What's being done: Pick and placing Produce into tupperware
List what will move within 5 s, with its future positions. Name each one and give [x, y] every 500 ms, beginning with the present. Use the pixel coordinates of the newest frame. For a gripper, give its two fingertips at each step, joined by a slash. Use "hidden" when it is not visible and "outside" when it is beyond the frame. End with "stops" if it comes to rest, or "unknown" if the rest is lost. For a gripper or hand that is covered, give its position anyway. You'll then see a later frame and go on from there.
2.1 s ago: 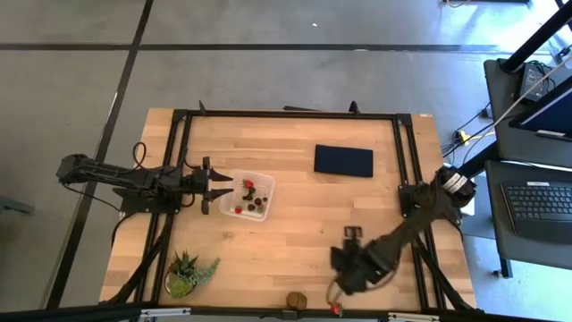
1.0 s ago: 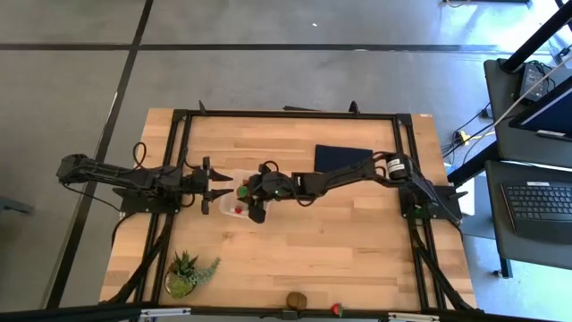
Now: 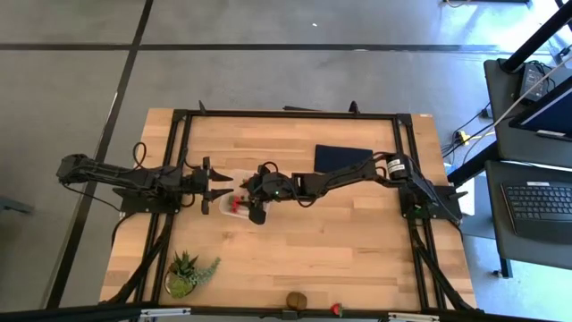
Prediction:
robot's right gripper: [237, 202]/[240, 187] [245, 210]/[247, 193] [300, 244]/[302, 225] [330, 289]/[332, 269] [330, 311]/[330, 292] [334, 320]/[334, 300] [335, 319]/[335, 300] [338, 317]/[338, 298] [338, 316]/[338, 297] [338, 314]/[338, 298] [336, 307]/[336, 299]

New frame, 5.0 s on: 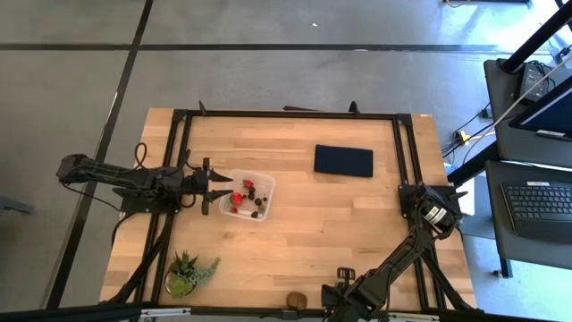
robot's right gripper: [336, 307]/[336, 299] [332, 302]/[333, 296] [331, 298]/[331, 294] [326, 287]/[327, 284] [322, 284]/[324, 281] [322, 284]/[323, 281] [324, 285]/[325, 283] [322, 293]/[325, 282] [320, 297]/[324, 281] [319, 292]/[325, 277] [319, 288]/[325, 273]

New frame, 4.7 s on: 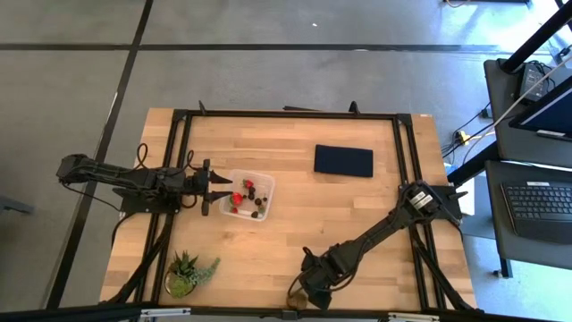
robot's right gripper: [321, 290]/[327, 274] [318, 286]/[324, 271] [319, 284]/[324, 272] [320, 283]/[324, 273] [320, 284]/[324, 274] [317, 285]/[322, 273] [314, 283]/[318, 271] stops

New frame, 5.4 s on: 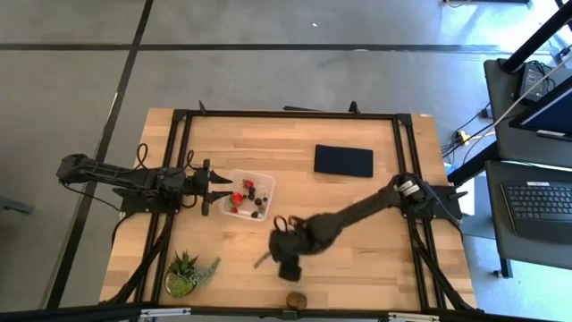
robot's right gripper: [283, 258]/[285, 249] [239, 212]/[240, 204] [244, 206]/[246, 199] [241, 210]/[244, 200] [236, 206]/[239, 191] [271, 248]/[271, 230] [293, 311]/[293, 289] outside/[293, 299] stops

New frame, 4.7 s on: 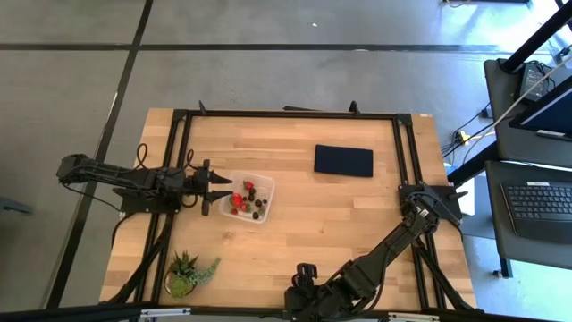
robot's right gripper: [292, 320]/[291, 299] outside/[288, 302] outside/[288, 295] [293, 320]/[292, 291] [296, 314]/[298, 285] [298, 310]/[301, 283] stops

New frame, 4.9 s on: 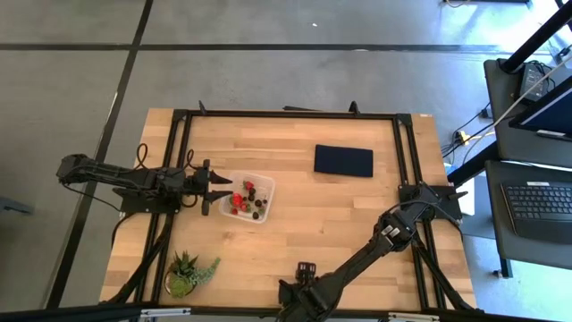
robot's right gripper: [298, 307]/[300, 284] [298, 303]/[299, 287] [293, 285]/[295, 270] [266, 243]/[268, 227] [247, 203]/[251, 188] [248, 202]/[251, 188] [249, 203]/[253, 188] [276, 188]/[280, 171] [319, 176]/[327, 158] [321, 185]/[326, 168] [339, 162]/[345, 147]

